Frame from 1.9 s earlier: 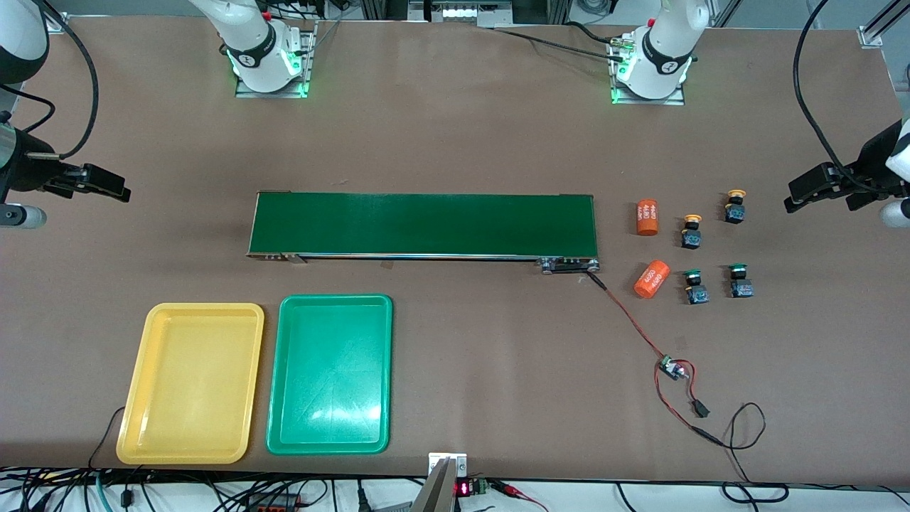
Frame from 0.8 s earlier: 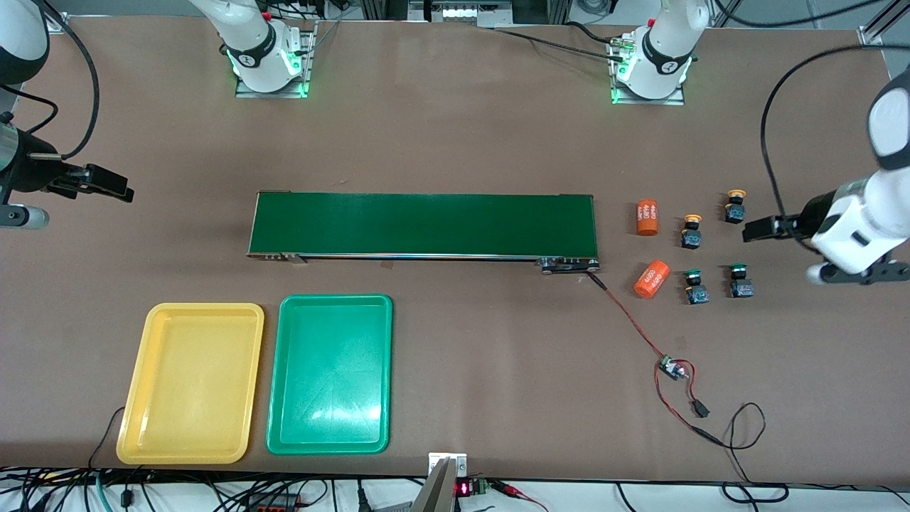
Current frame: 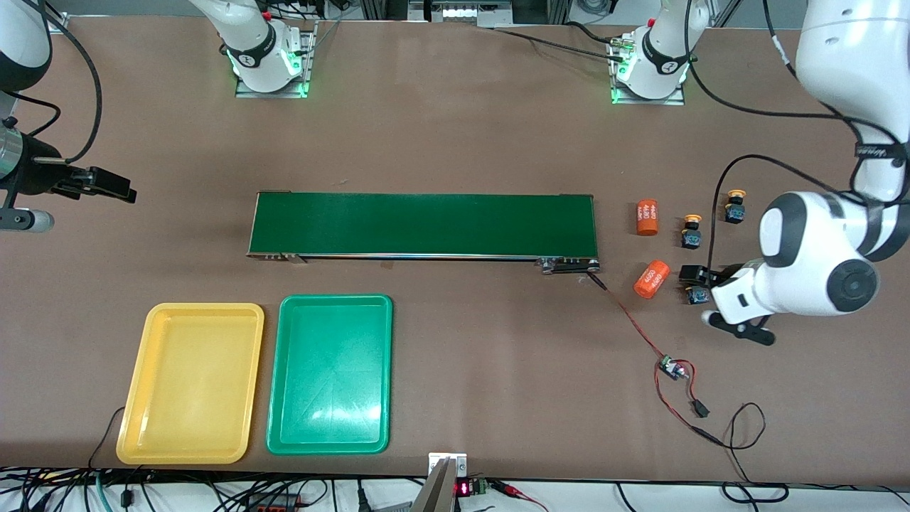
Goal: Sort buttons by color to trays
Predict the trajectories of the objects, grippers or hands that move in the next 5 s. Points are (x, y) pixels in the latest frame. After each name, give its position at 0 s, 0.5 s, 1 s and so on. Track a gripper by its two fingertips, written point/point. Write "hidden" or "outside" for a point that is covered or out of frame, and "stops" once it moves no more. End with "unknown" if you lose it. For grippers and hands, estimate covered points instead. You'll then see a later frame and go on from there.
orange cylinder: (653, 279) (653, 279) (653, 279) (653, 279) (653, 282) (630, 265) (596, 242) (571, 228) (567, 228) (558, 226) (549, 225)
robot's left gripper: (682, 277)/(720, 291) (646, 266)/(675, 291) (639, 273)/(664, 301) (639, 264)/(663, 290) (644, 272)/(658, 286) (641, 263)/(651, 281) (587, 224)/(590, 245) (574, 215)/(571, 236) (570, 217)/(567, 237) (566, 210)/(561, 243) (603, 224)/(604, 266)

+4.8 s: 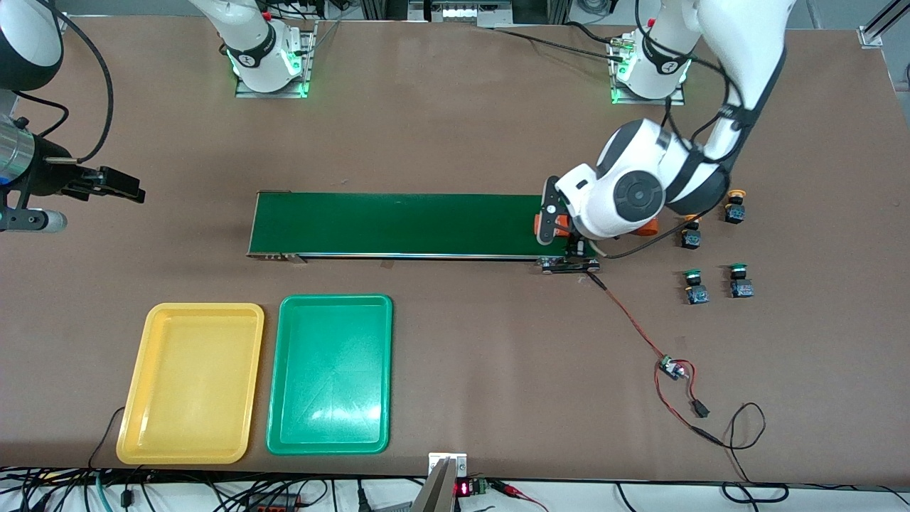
orange cylinder: (553, 225) (545, 225) (537, 225) (528, 225) (521, 225) (512, 225) (504, 225) (496, 225) (487, 225) (478, 225) (470, 225)
green push button: (695, 286) (695, 286) (695, 286) (695, 286) (695, 286) (695, 286) (665, 275) (632, 264) (599, 246) (564, 225) (559, 224)
robot's left gripper: (572, 209)/(568, 248) (642, 241)/(653, 282) (681, 262)/(709, 293) (679, 285)/(715, 298) (677, 289)/(712, 292) (678, 289)/(709, 290) (676, 284)/(692, 286) (638, 269)/(655, 273) (574, 245)/(592, 248) (554, 225)/(571, 228) (554, 227)/(573, 232)

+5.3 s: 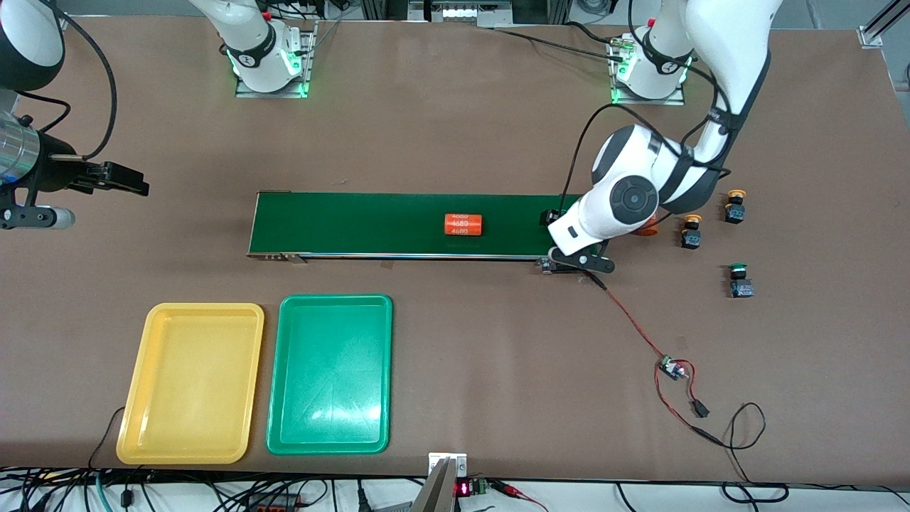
orange cylinder: (464, 225) (454, 225) (444, 225) (436, 224) (427, 223) (417, 223) (409, 223) (401, 223) (392, 223) (383, 223) (374, 223)
green push button: (557, 225) (552, 227) (542, 228) (534, 228) (525, 228) (515, 228) (507, 228) (497, 228) (489, 228) (481, 228) (472, 227)
green push button: (741, 280) (741, 280) hidden hidden (741, 280) (741, 280) (736, 281) (709, 270) (659, 254) (606, 237) (573, 228)
robot's left gripper: (549, 225)/(585, 233) (616, 244)/(656, 244) (667, 262)/(707, 257) (698, 275)/(738, 273) (727, 280)/(765, 277) (720, 282)/(754, 281) (725, 284)/(741, 285) (702, 271)/(719, 274) (631, 258)/(647, 262) (581, 236)/(598, 240) (554, 228)/(571, 232)
robot's right gripper: (94, 189)/(145, 191) (110, 190)/(157, 191) (135, 187)/(180, 186) (163, 163)/(206, 163) (182, 157)/(225, 157) (183, 159)/(225, 159) (242, 173)/(284, 177) (298, 181)/(339, 185) (319, 190)/(361, 193) (327, 204)/(368, 207) (352, 212)/(391, 213)

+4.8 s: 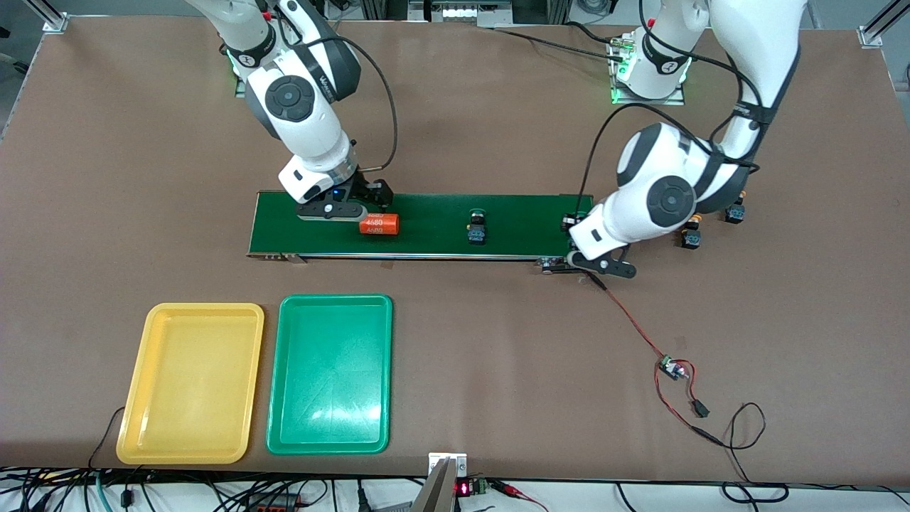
orange cylinder: (378, 223) (370, 223) (362, 223) (354, 223) (345, 223) (337, 223) (328, 223) (318, 223) (310, 222) (302, 222) (294, 222)
green push button: (476, 228) (468, 227) (460, 226) (452, 226) (442, 226) (434, 226) (425, 226) (416, 226) (408, 226) (401, 224) (396, 223)
green push button: (579, 229) (567, 226) (556, 223) (551, 225) (544, 226) (536, 226) (527, 226) (518, 225) (510, 225) (501, 225) (493, 225)
robot's left gripper: (568, 232)/(585, 236) (548, 224)/(565, 228) (548, 222)/(565, 226) (541, 228)/(569, 235) (576, 226)/(616, 231) (637, 239)/(674, 243) (637, 233)/(674, 238) (641, 225)/(676, 232) (637, 219)/(671, 226) (634, 218)/(666, 224) (641, 220)/(659, 224)
robot's right gripper: (341, 209)/(381, 210) (353, 213)/(392, 213) (353, 214)/(392, 214) (355, 220)/(394, 220) (355, 220)/(394, 220) (350, 218)/(389, 217) (348, 219)/(387, 220) (365, 224)/(404, 226) stops

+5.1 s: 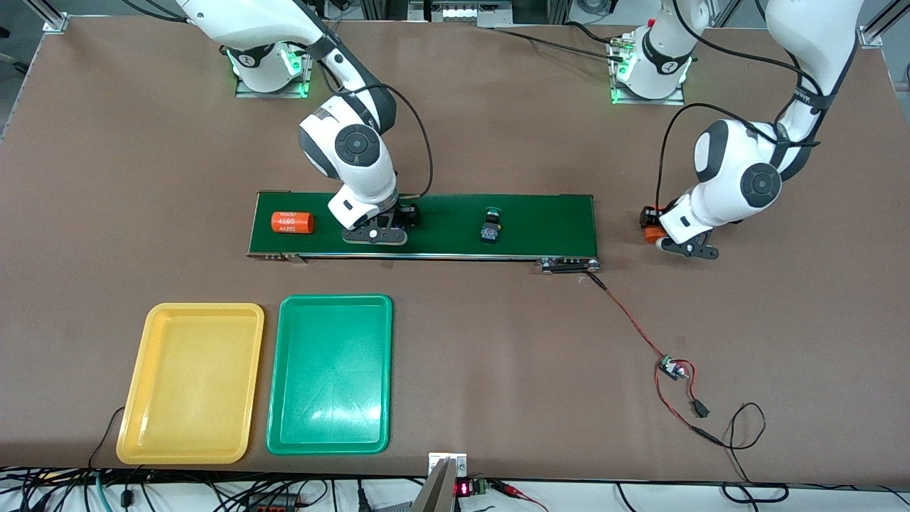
orange cylinder: (291, 222) (283, 222) (275, 222) (267, 222) (257, 222) (243, 222) (210, 225) (210, 225) hidden hidden (210, 225)
orange cylinder: (653, 225) hidden hidden (574, 228) (569, 227) (562, 226) (555, 226) (546, 224) (538, 223) (530, 223) (520, 223)
green push button: (395, 223) (390, 224) (357, 244) (300, 280) (295, 315) (309, 346) stops
green push button: (491, 225) (482, 225) (474, 225) (466, 225) (457, 225) (447, 225) (439, 225) (430, 225) (421, 224) (412, 223) (403, 223)
robot's left gripper: (643, 225)/(661, 229) (617, 224)/(635, 234) (586, 218)/(599, 235) (577, 220)/(582, 240) (572, 219)/(575, 238) (564, 212)/(567, 241) (595, 216)/(608, 254) (673, 243)/(699, 276) (701, 245)/(735, 266) (684, 240)/(719, 251) (674, 228)/(708, 235)
robot's right gripper: (369, 226)/(407, 228) (378, 229)/(399, 230) (350, 248)/(364, 249) (288, 286)/(303, 285) (289, 338)/(304, 336) (304, 358)/(318, 355) (294, 358)/(326, 353) (280, 332)/(315, 326) (285, 290)/(328, 288) (307, 255)/(347, 255) (336, 229)/(374, 233)

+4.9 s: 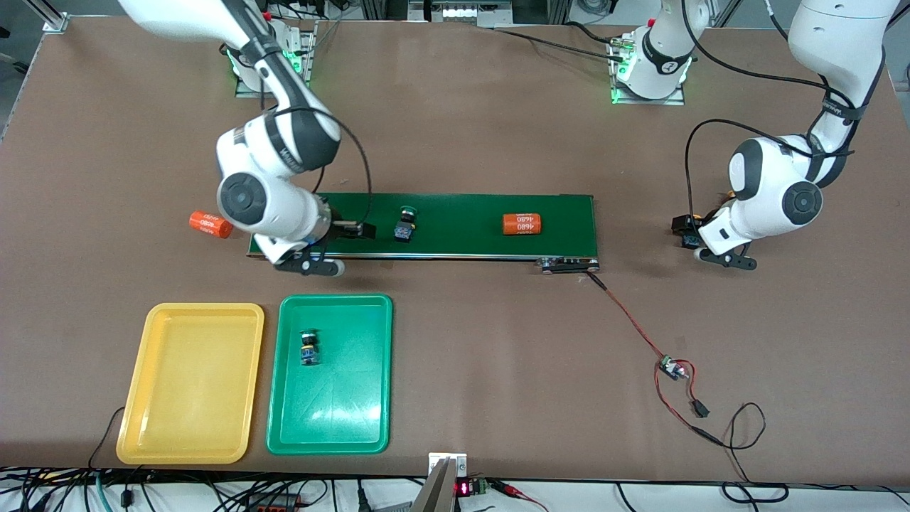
orange cylinder: (522, 223) (514, 223) (504, 223) (495, 223) (486, 223) (477, 223) (467, 223) (458, 223) (448, 223) (439, 223) (429, 222)
green push button: (405, 223) (396, 223) (387, 223) (380, 223) (374, 224) (362, 234) (348, 257) (337, 295) (338, 326) (341, 341) (347, 343)
yellow push button: (691, 232) (691, 232) (666, 228) hidden hidden hidden (565, 224) (559, 225) (549, 225) (539, 225) (530, 225)
robot's left gripper: (675, 230)/(709, 238) (677, 227)/(694, 231) (666, 227)/(679, 232) (610, 229)/(624, 235) (573, 217)/(587, 220) (567, 220)/(582, 223) (563, 221)/(602, 228) (668, 244)/(707, 245) (714, 235)/(750, 241) (720, 219)/(753, 228) (717, 208)/(749, 217)
robot's right gripper: (328, 233)/(367, 236) (342, 224)/(381, 228) (350, 227)/(388, 234) (352, 225)/(390, 231) (352, 233)/(384, 236) (355, 240)/(371, 242) (331, 271)/(349, 272) (326, 310)/(344, 310) (323, 340)/(341, 340) (328, 356)/(345, 355) (322, 355)/(355, 353)

